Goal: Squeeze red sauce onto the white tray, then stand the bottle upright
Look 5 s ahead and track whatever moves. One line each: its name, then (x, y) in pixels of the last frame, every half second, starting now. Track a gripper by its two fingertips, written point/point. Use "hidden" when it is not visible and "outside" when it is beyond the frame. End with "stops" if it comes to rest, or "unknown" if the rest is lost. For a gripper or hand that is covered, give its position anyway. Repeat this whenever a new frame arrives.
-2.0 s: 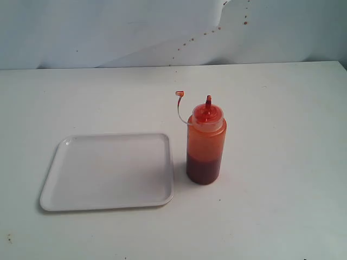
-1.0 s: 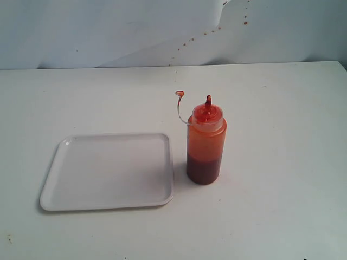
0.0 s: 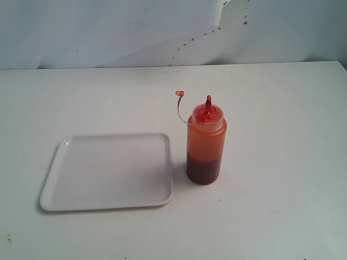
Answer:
robot's left gripper: outside outside outside outside outside outside outside (94, 126)/(94, 126) (125, 136)/(125, 136) (139, 139)/(139, 139) (154, 137)/(156, 142)

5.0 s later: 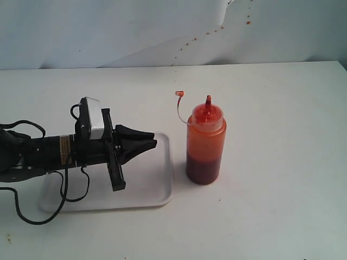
red sauce squeeze bottle: (205, 144) (205, 144) (205, 144) (205, 144) (205, 144) (205, 142) (205, 139) (205, 138) (207, 137) (213, 135) (202, 120)
robot's left gripper: (154, 137)/(156, 142) (145, 116)/(162, 153) (149, 124)/(165, 162) (176, 138)/(188, 176) (182, 144)/(195, 181) (196, 139)/(210, 177) (194, 135)/(212, 169) (196, 138)/(213, 170) (206, 135)/(223, 166) (212, 142)/(231, 171) (215, 141)/(226, 167)

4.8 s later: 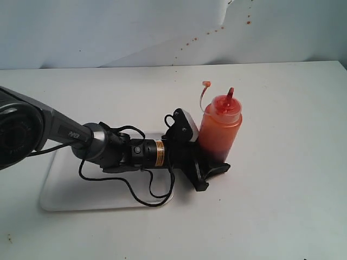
red sauce squeeze bottle: (218, 134) (179, 99) (133, 78) (75, 111) (45, 130) (15, 122) (16, 118) (27, 121) (38, 120) (42, 116) (44, 117)
robot's left gripper: (215, 144)/(228, 167) (199, 116)/(210, 140) (132, 104)/(146, 121) (85, 140)/(104, 156) (53, 146)/(80, 163) outside/(35, 146) outside/(33, 140) (3, 123)/(35, 143) (12, 113)/(40, 138) (10, 101)/(38, 128) (9, 101)/(35, 128)

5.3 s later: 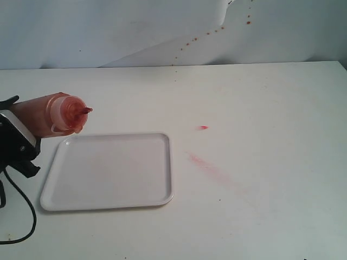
red sauce squeeze bottle: (46, 116) (54, 123) (52, 122) (54, 117) (48, 101) (39, 94) (48, 105) (52, 113) (64, 125) (66, 128) (65, 128)
robot's left gripper: (15, 98)/(40, 126) (30, 101)/(53, 130) (40, 119)/(59, 148) (31, 107)/(55, 138) (40, 92)/(59, 125) outside/(2, 118) (3, 85)/(11, 125) (2, 84)/(5, 125) (24, 96)/(19, 137) stops
robot's right gripper: outside outside outside outside outside (292, 50)/(292, 50) (171, 68)/(171, 68) (172, 53)/(173, 51) (158, 91)/(173, 51) (110, 121)/(123, 71) (111, 125)/(124, 70)

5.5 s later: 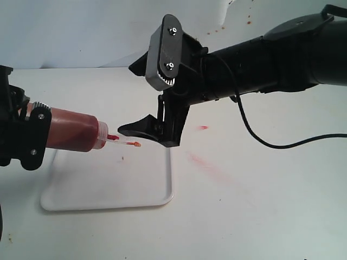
robot's left gripper: (25, 98)/(17, 138) (25, 97)/(16, 137) (25, 97)/(16, 137) (25, 96)/(16, 135) (25, 94)/(15, 134) (25, 94)/(15, 134) (26, 94)/(15, 133) (26, 94)/(15, 133) (26, 94)/(15, 133) (26, 92)/(14, 131) (25, 89)/(13, 128)
robot's right gripper: (122, 130)/(133, 73) (107, 147)/(123, 99) (74, 148)/(90, 98) (50, 158)/(65, 106) (59, 149)/(75, 99) (59, 155)/(76, 107) (59, 148)/(73, 114) (59, 148)/(73, 114) (59, 148)/(73, 114) (56, 155)/(76, 108) (53, 144)/(73, 96)

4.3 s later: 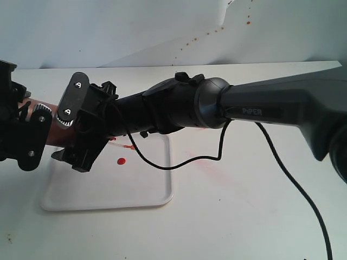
red sauce squeeze bottle: (64, 127) (62, 125) (62, 123) (61, 121) (61, 120) (62, 122) (64, 125) (64, 126) (65, 127) (65, 131) (67, 135)
robot's left gripper: (26, 92)/(15, 132) (26, 90)/(14, 129) (26, 89)/(13, 128) (26, 88)/(13, 126) (26, 89)/(13, 127) (27, 90)/(15, 129) (26, 95)/(17, 135) (26, 96)/(18, 136) (26, 100)/(20, 140) (25, 104)/(21, 145) (26, 112)/(26, 154)
robot's right gripper: (56, 155)/(75, 108) (54, 146)/(74, 99) (48, 143)/(70, 97) (49, 139)/(65, 104) (45, 142)/(67, 97) (68, 130)/(87, 77) (161, 56)/(172, 37) (224, 64)/(224, 64) (245, 88)/(245, 87) (256, 98)/(256, 98) (267, 111)/(267, 111)

